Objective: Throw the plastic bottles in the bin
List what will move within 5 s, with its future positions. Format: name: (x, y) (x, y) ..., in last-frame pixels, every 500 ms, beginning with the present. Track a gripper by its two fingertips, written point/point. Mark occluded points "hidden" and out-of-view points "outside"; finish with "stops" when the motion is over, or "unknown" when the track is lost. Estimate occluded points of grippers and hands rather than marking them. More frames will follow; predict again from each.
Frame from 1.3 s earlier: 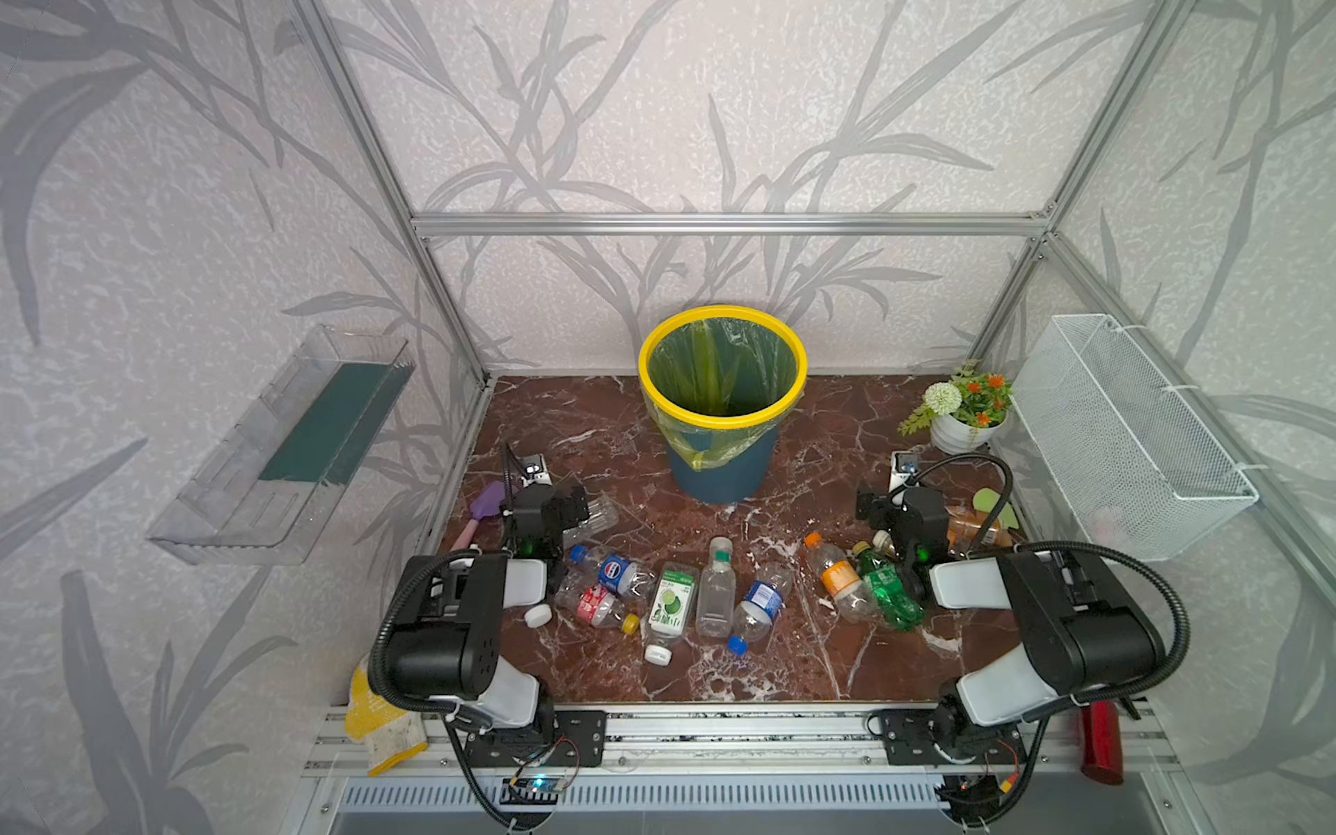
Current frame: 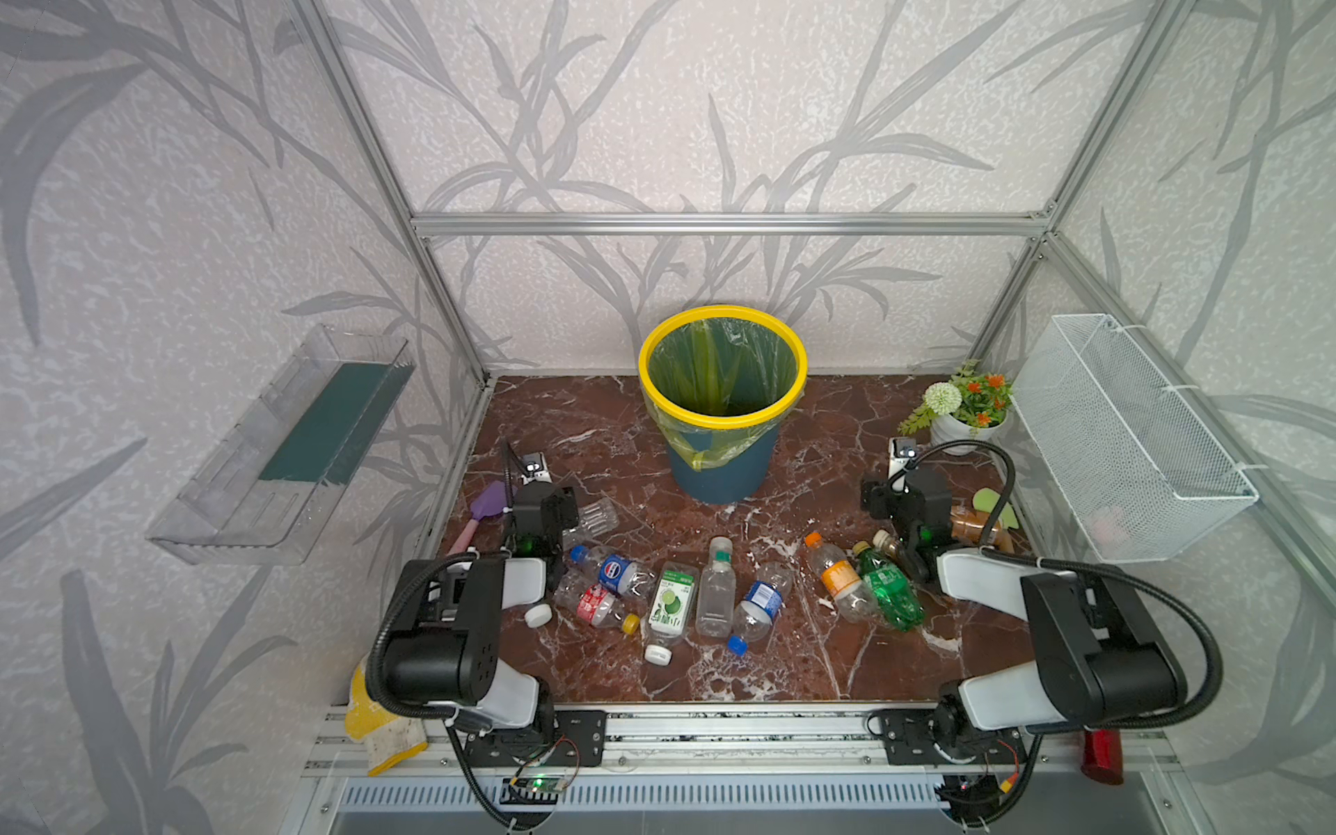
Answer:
left gripper: (551, 488)/(576, 493) (587, 482)/(599, 498) (623, 475)/(622, 503) (652, 470)/(641, 507) (653, 470)/(641, 507) (653, 470)/(641, 507) (661, 475)/(647, 513) (697, 503)/(680, 541) (733, 530)/(712, 570) (753, 559)/(727, 592) (773, 588)/(743, 615)
right gripper: (864, 509)/(866, 482) (851, 540)/(863, 515) (837, 570)/(859, 548) (823, 592)/(854, 572) (806, 583)/(845, 564) (811, 583)/(846, 565) (826, 555)/(855, 534) (843, 482)/(850, 438) (860, 409)/(845, 342) (865, 463)/(857, 404) (869, 517)/(868, 466)

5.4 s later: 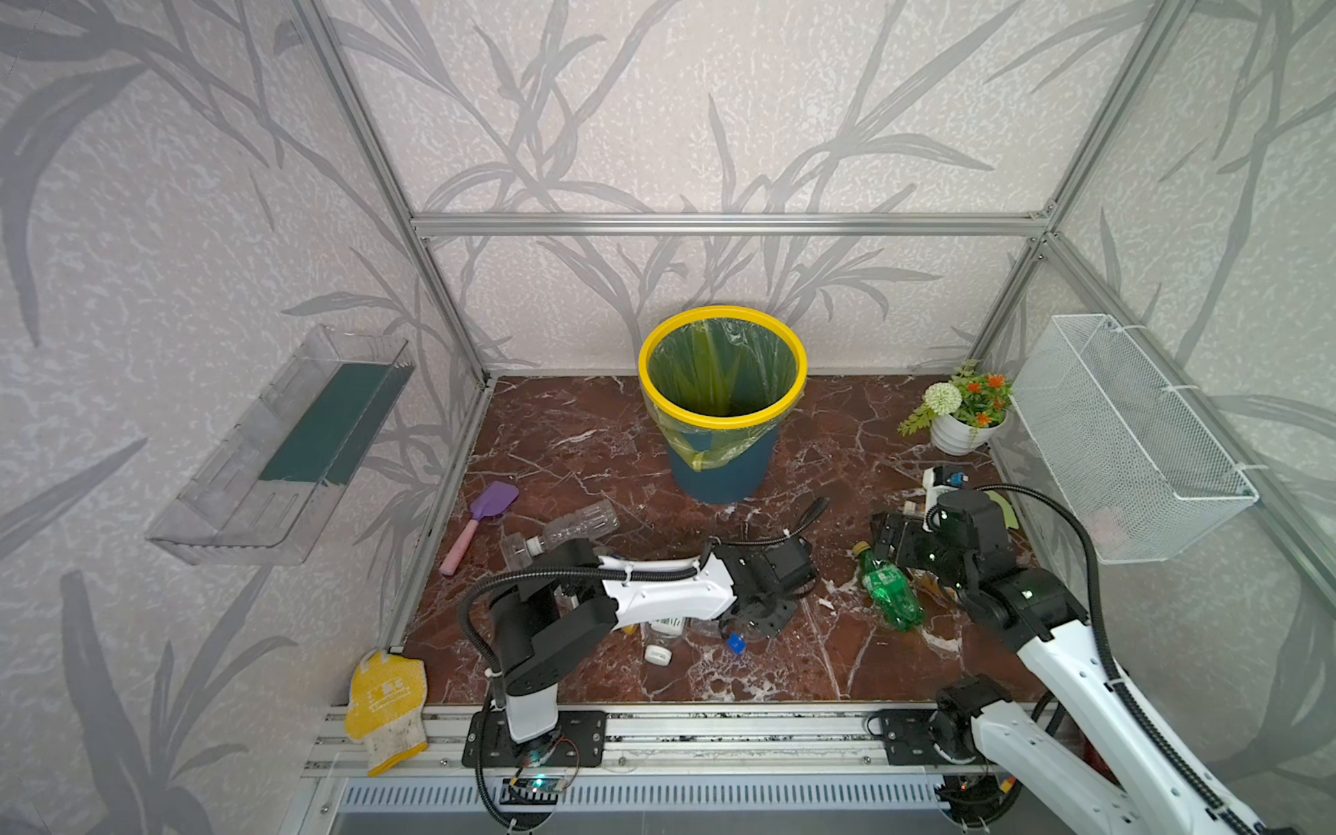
clear bottle with green neck: (716, 591) (715, 591) (715, 591) (714, 591) (714, 591) (715, 591) (717, 591) (729, 576) (785, 503) (825, 282) hidden
left gripper: (789, 612)/(756, 633) (769, 533)/(740, 562) (749, 454)/(724, 492) (729, 376)/(708, 422) (616, 493)/(616, 534) (614, 505)/(616, 547) (613, 517)/(616, 560) (613, 526)/(618, 570) (622, 526)/(626, 570) (641, 518)/(637, 564) (668, 523)/(659, 567)
right gripper: (873, 559)/(877, 516) (869, 550)/(872, 508) (866, 541)/(867, 500) (862, 532)/(862, 493) (831, 555)/(825, 518) (784, 572)/(794, 548) (737, 588)/(763, 579) (711, 593)/(749, 591) (772, 551)/(799, 532) (806, 359)/(797, 305) (819, 415)/(812, 367)

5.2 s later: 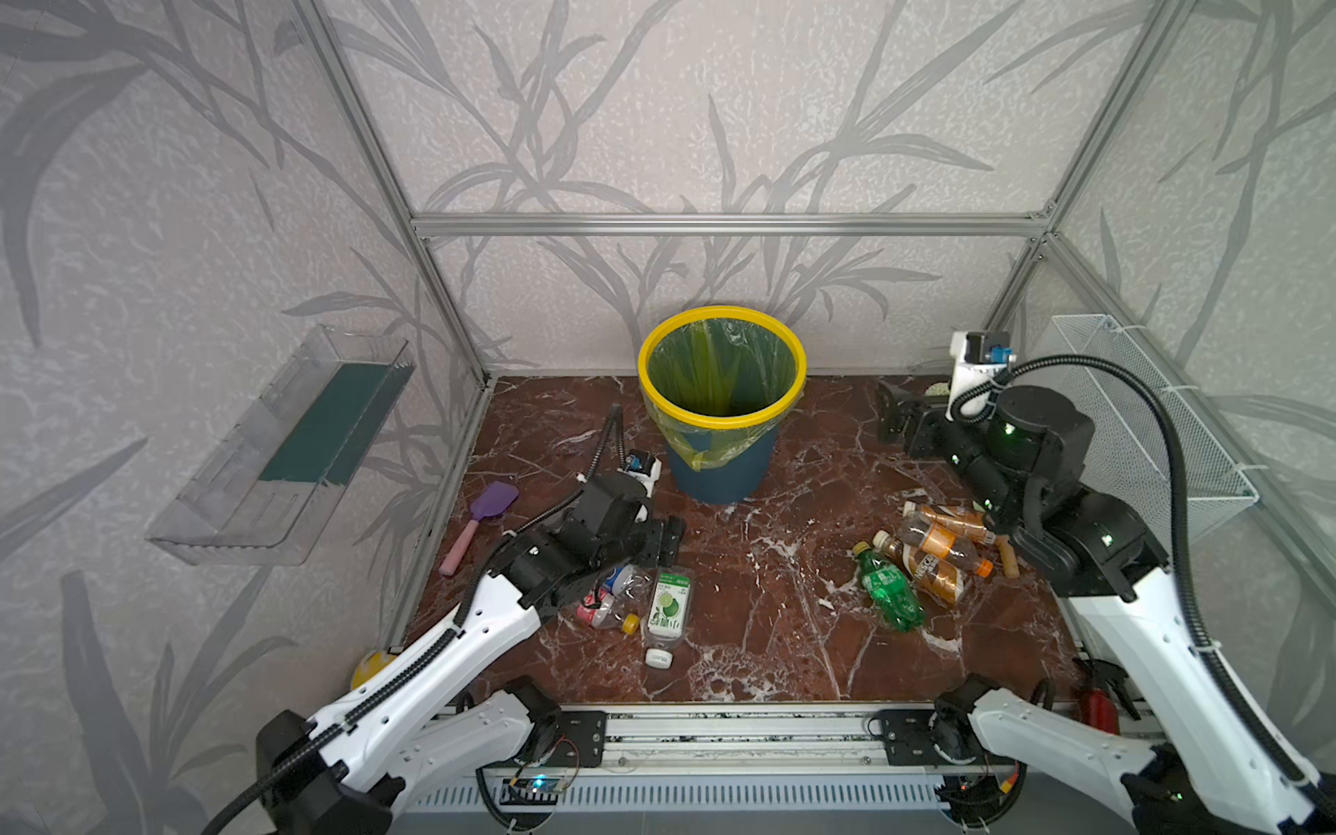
bottle with lime label: (666, 614) (666, 614) (666, 614) (667, 614) (674, 605) (693, 537) (719, 434) hidden hidden hidden hidden
left gripper: (681, 522)/(670, 566) (735, 572)/(722, 612) (712, 609)/(672, 622) (704, 624)/(653, 625) (704, 618)/(658, 615) (726, 532)/(691, 543) (764, 395)/(740, 432) (744, 378)/(728, 425) (687, 442)/(676, 487) (641, 494)/(635, 538) (643, 501)/(637, 545)
right gripper: (885, 440)/(879, 388) (887, 532)/(896, 493) (881, 529)/(890, 491) (880, 528)/(888, 491) (881, 528)/(889, 491) (882, 524)/(889, 487) (883, 518)/(888, 481) (878, 532)/(893, 503) (870, 560)/(903, 545) (863, 585)/(909, 580) (858, 593)/(903, 586)

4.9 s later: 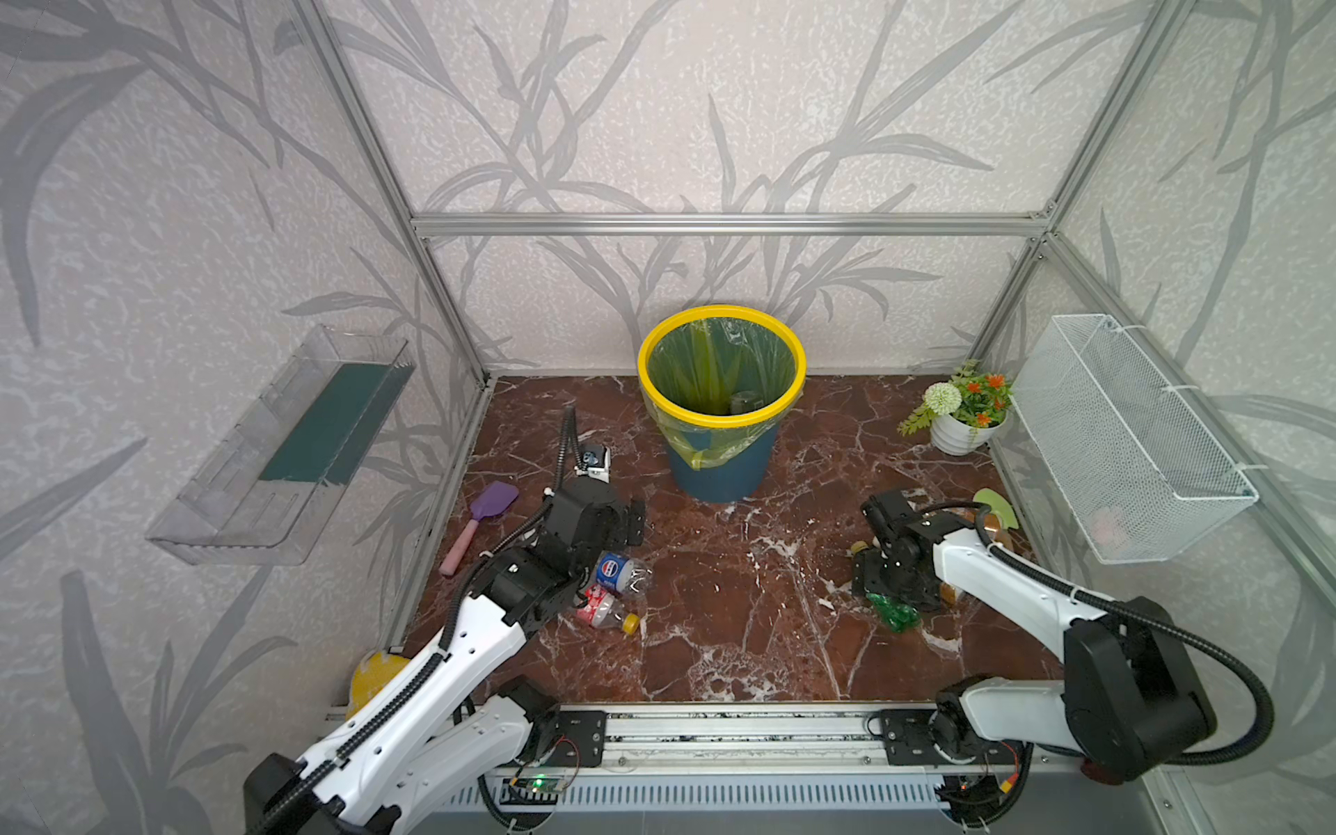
green soda bottle: (883, 589) (868, 578) (873, 503) (747, 376) (716, 389) (712, 404) stops
left gripper: (643, 501)/(637, 545) (643, 501)/(637, 545) (643, 501)/(637, 545) (639, 506)/(632, 554) (652, 532)/(634, 579) (629, 610)/(593, 630) (600, 655)/(554, 659) (600, 648)/(554, 649) (598, 651)/(559, 649) (610, 592)/(590, 601) (630, 489)/(638, 518)
right gripper: (860, 593)/(906, 584) (848, 595)/(891, 591) (858, 547)/(885, 534) (759, 415)/(758, 376) (841, 450)/(838, 405) (843, 514)/(839, 473) (827, 534)/(821, 495) (823, 533)/(817, 493) (827, 531)/(822, 493) (833, 534)/(828, 495) (840, 540)/(834, 500)

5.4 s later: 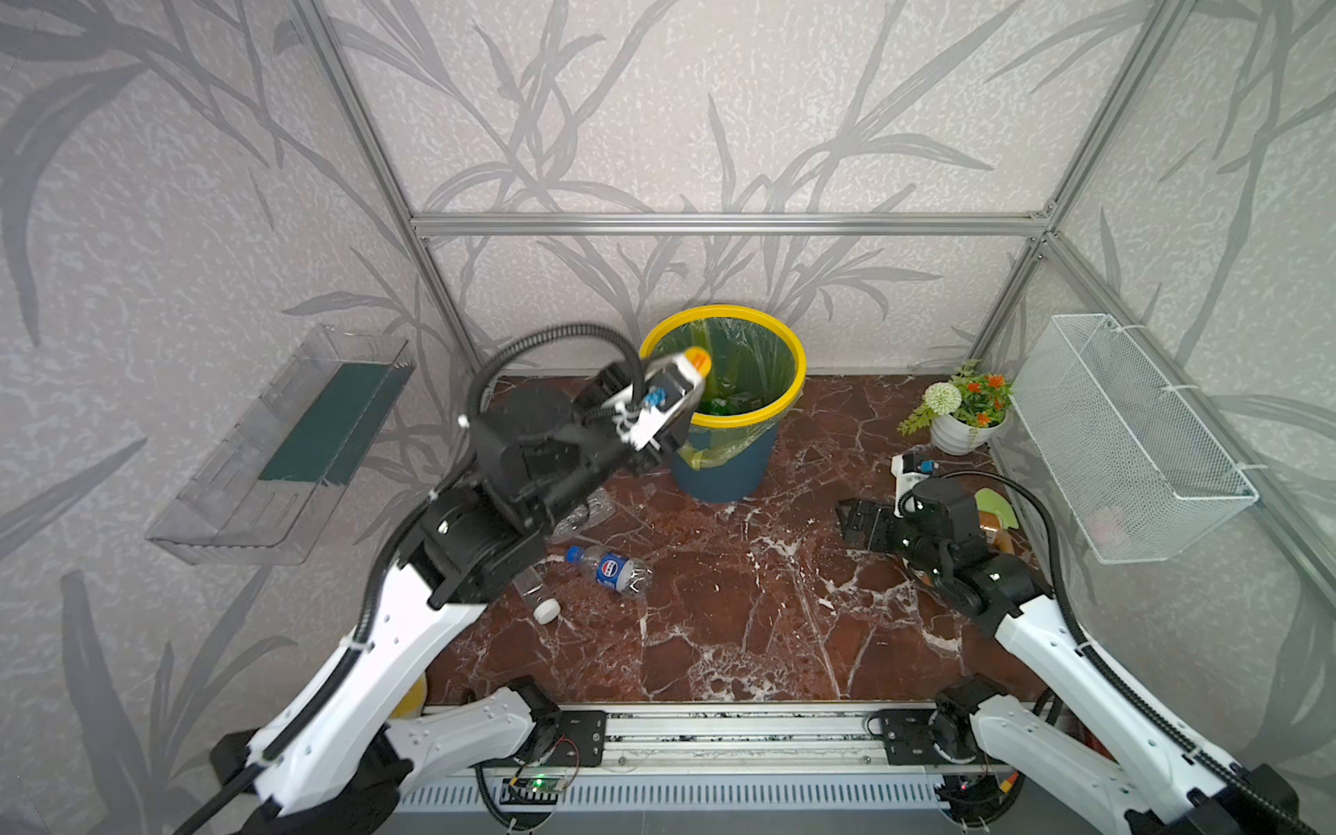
red-label bottle with yellow cap: (664, 405) (716, 361) (716, 372) hidden hidden hidden hidden hidden hidden hidden hidden
brown coffee bottle: hidden (923, 568) (923, 568) (923, 568) (923, 568) (923, 568) (919, 564) (910, 560) (906, 558) (895, 552) (879, 540)
left gripper: (647, 407)/(676, 451) (749, 305)/(733, 349) (686, 394)/(669, 438) (638, 485)/(627, 529) (640, 493)/(629, 541) stops
right gripper: (845, 545)/(839, 503) (862, 541)/(858, 497) (876, 543)/(875, 502) (884, 555)/(893, 517) (881, 558)/(890, 521) (871, 559)/(871, 520) (883, 557)/(896, 520) (885, 557)/(912, 528) (882, 555)/(916, 535) (872, 557)/(911, 544) (858, 555)/(898, 547)

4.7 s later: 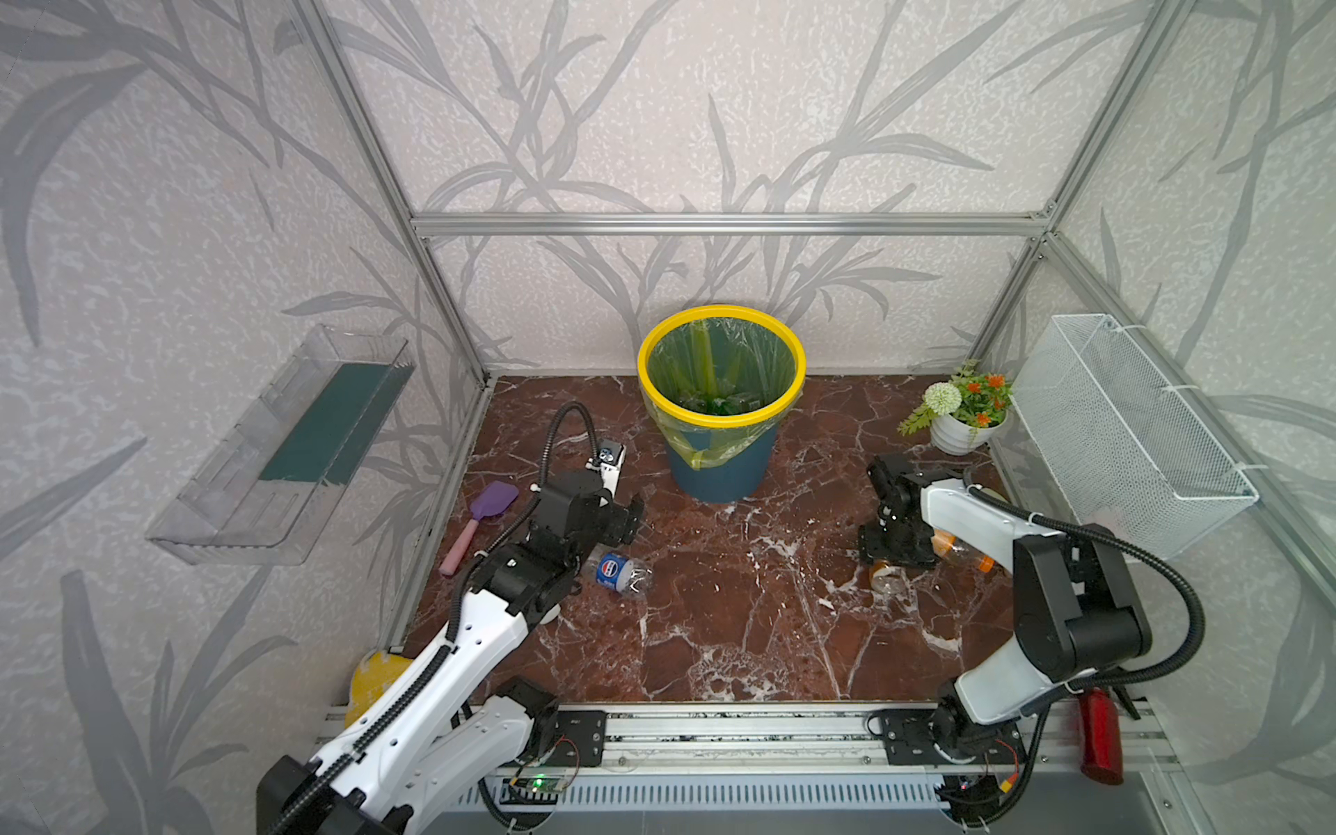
brown coffee bottle: (885, 547) (874, 534) (893, 425) (734, 371) (715, 385) (718, 388) stops
blue-label Pepsi bottle: (612, 570) (612, 570) (612, 570) (612, 570) (612, 570) (611, 570) (608, 572) (607, 570) (565, 410) (681, 294) (722, 372)
left gripper: (641, 497)/(628, 541) (641, 497)/(628, 541) (634, 499)/(627, 542) (623, 502)/(620, 549) (622, 551)/(593, 590) (623, 565)/(589, 611) (627, 569)/(600, 608) (627, 572)/(602, 602) (572, 438)/(591, 435) (706, 273)/(706, 321) (637, 342)/(637, 397)
right gripper: (862, 559)/(904, 551) (855, 550)/(893, 544) (877, 485)/(878, 443) (769, 391)/(761, 346) (838, 418)/(829, 374) (853, 479)/(845, 440) (868, 492)/(858, 456) (871, 499)/(860, 463) (858, 526)/(848, 494) (852, 545)/(841, 509) (875, 524)/(873, 484)

